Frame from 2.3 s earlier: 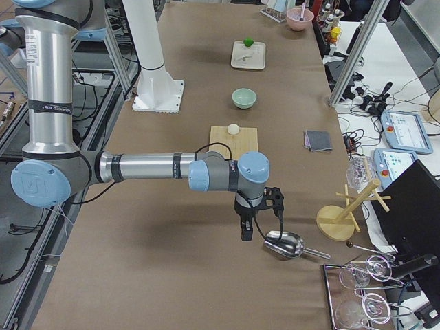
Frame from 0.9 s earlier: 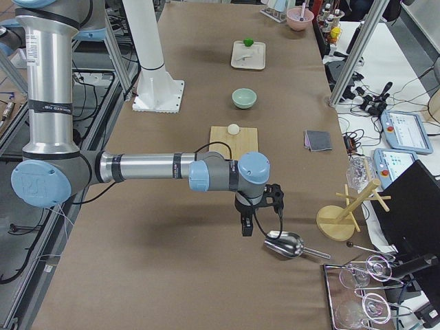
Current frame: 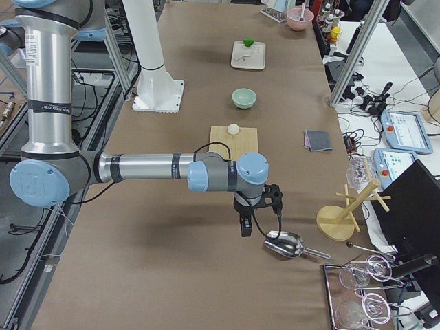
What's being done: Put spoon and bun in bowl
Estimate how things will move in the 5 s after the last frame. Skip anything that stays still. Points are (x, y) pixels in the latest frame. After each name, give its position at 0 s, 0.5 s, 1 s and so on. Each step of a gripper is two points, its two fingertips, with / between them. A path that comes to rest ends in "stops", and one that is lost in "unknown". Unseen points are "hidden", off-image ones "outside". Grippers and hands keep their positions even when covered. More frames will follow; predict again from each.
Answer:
robot's left gripper: outside outside outside outside outside/(255, 4) (257, 19)/(258, 25) (250, 37)/(253, 44) (243, 49)/(246, 56) (241, 52)/(243, 59) stops
robot's right gripper: (242, 209)/(244, 233) (242, 209)/(244, 232) (242, 208)/(244, 232) (243, 205)/(246, 229) (247, 190)/(252, 212) (246, 177)/(250, 200) (247, 177)/(249, 200) (250, 174)/(250, 197) stops

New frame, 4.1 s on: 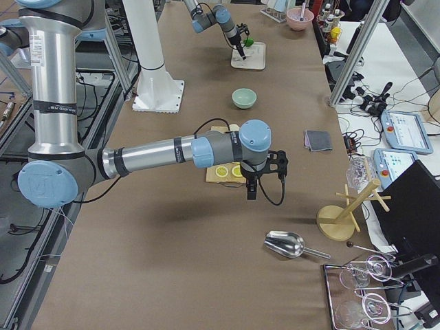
white round bun: (234, 129) (234, 129) (234, 129) (234, 129) (234, 129) (234, 129) (234, 129) (236, 124) (239, 118) (241, 112) (243, 106)
white spoon: (245, 56) (249, 54) (254, 53) (258, 51) (257, 54) (256, 57) (255, 61) (249, 66) (243, 72) (240, 74) hidden
robot's left gripper: (240, 52)/(243, 59) (242, 56)/(242, 58) (244, 53)/(244, 55) (251, 52)/(251, 53) (249, 58)/(250, 59) (248, 61)/(248, 62) (248, 62)/(248, 62) (248, 61)/(248, 62) (243, 67)/(244, 68) (225, 82)/(225, 84) (227, 87)/(227, 89)
robot's right gripper: (250, 173)/(251, 195) (251, 172)/(251, 195) (251, 171)/(252, 194) (253, 145)/(253, 165) (243, 117)/(241, 133) (236, 114)/(235, 128) (236, 119)/(235, 132) (235, 127)/(234, 132) (238, 118)/(238, 122) (244, 109)/(244, 111) (245, 106)/(245, 107)

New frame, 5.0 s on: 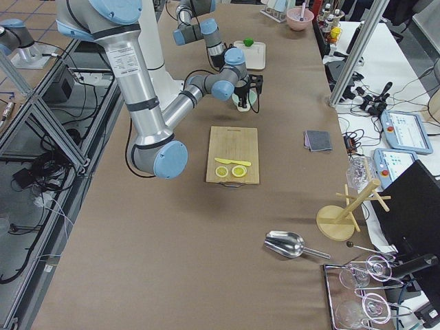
white round bun: (243, 107) (244, 103) (244, 99) (245, 96) (245, 96) (245, 96) (245, 96) hidden hidden hidden hidden
robot's left gripper: (227, 88)/(227, 89) (232, 89)/(232, 91) (238, 93)/(238, 95) (250, 75)/(249, 81) (257, 50)/(255, 57) (257, 46)/(255, 54) (257, 46)/(255, 54) (260, 41)/(258, 49) (266, 16)/(263, 25) outside/(259, 3) outside
robot's right gripper: (245, 106)/(245, 108) (243, 104)/(243, 106) (243, 100)/(243, 102) (244, 95)/(244, 97) (245, 91)/(245, 92) (246, 87)/(245, 93) (247, 79)/(246, 92) (251, 85)/(253, 98) (255, 117)/(259, 129) (267, 152)/(273, 168) (263, 200)/(269, 224)

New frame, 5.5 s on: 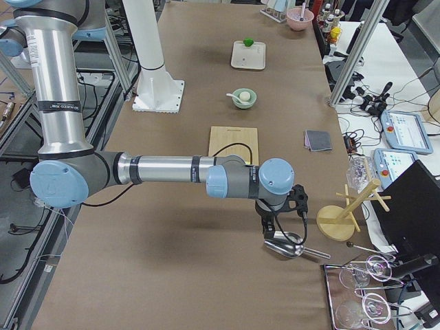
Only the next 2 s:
robot's right gripper: (262, 206)/(265, 232) (265, 198)/(266, 223) (263, 198)/(264, 223) stops

